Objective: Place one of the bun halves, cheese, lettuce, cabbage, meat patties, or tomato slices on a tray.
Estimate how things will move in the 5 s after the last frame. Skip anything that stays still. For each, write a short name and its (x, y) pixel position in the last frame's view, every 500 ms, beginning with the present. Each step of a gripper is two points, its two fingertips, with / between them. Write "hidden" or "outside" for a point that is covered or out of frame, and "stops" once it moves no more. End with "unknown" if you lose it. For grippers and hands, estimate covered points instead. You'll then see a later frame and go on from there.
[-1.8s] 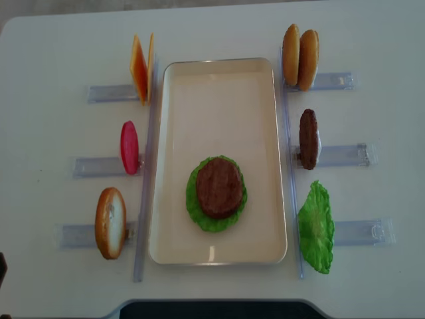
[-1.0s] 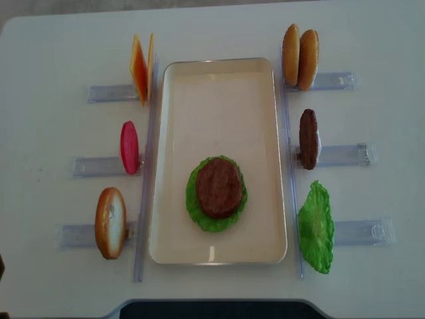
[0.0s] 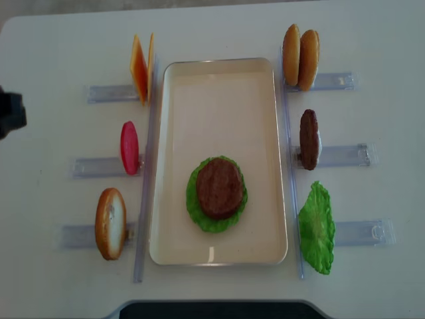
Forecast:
orange cheese slice: (150, 68) (150, 68) (150, 68) (150, 68) (150, 68) (150, 68) (150, 68) (150, 69) (149, 70) (147, 70) (143, 58)
black robot gripper: (26, 124)/(3, 137) (64, 48)/(45, 54) (100, 41)/(81, 46) (135, 34)/(117, 39) (161, 32)/(144, 36) (160, 43)/(143, 46) (159, 54)/(142, 56) (157, 64)/(142, 65) (154, 68)/(142, 68) (150, 73)/(143, 72) (143, 59)/(138, 57)

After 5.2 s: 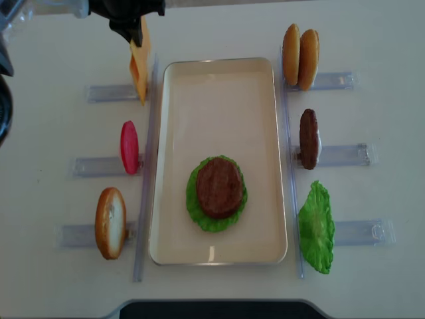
orange cheese slice: (141, 47) (130, 10) (98, 38) (73, 119) (86, 139) (156, 98) (184, 91) (184, 132) (193, 145) (202, 155) (213, 162)
black robot gripper: (140, 47)/(135, 45) (129, 8)/(124, 7) (97, 45)/(88, 42) (72, 132)/(66, 134) (85, 151)/(80, 154) (152, 109)/(147, 113) (179, 101)/(174, 106) (179, 139)/(175, 143) (187, 151)/(183, 154) (196, 160)/(193, 163) (207, 166)/(203, 170)

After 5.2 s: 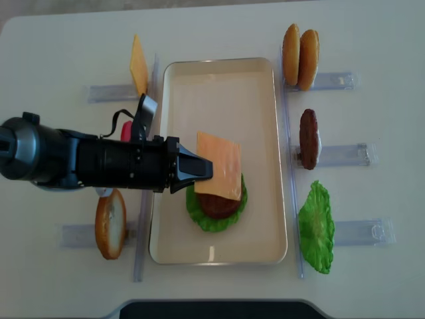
orange cheese slice: (218, 166) (219, 163) (217, 171) (216, 178) (215, 181) stops
black robot gripper: (212, 169)/(209, 173) (213, 166)/(209, 169) (212, 174)/(208, 177) (211, 180)/(206, 184) (215, 176)/(200, 191) (213, 169)/(195, 189) (207, 156)/(189, 174) (192, 145)/(171, 157) (146, 156)/(117, 160) (90, 164)/(58, 167) (57, 168)/(23, 169)

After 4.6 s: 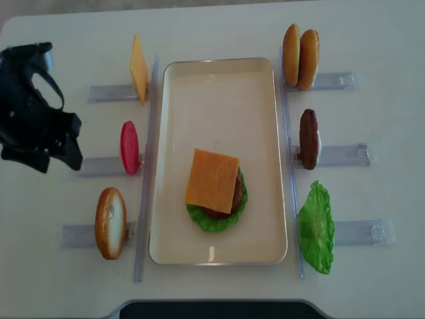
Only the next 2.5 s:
black robot gripper: (79, 165)/(46, 169) (52, 168)/(19, 169) (49, 167)/(32, 166) (38, 236)/(22, 255) (33, 251)/(23, 263) (21, 255)/(17, 260)

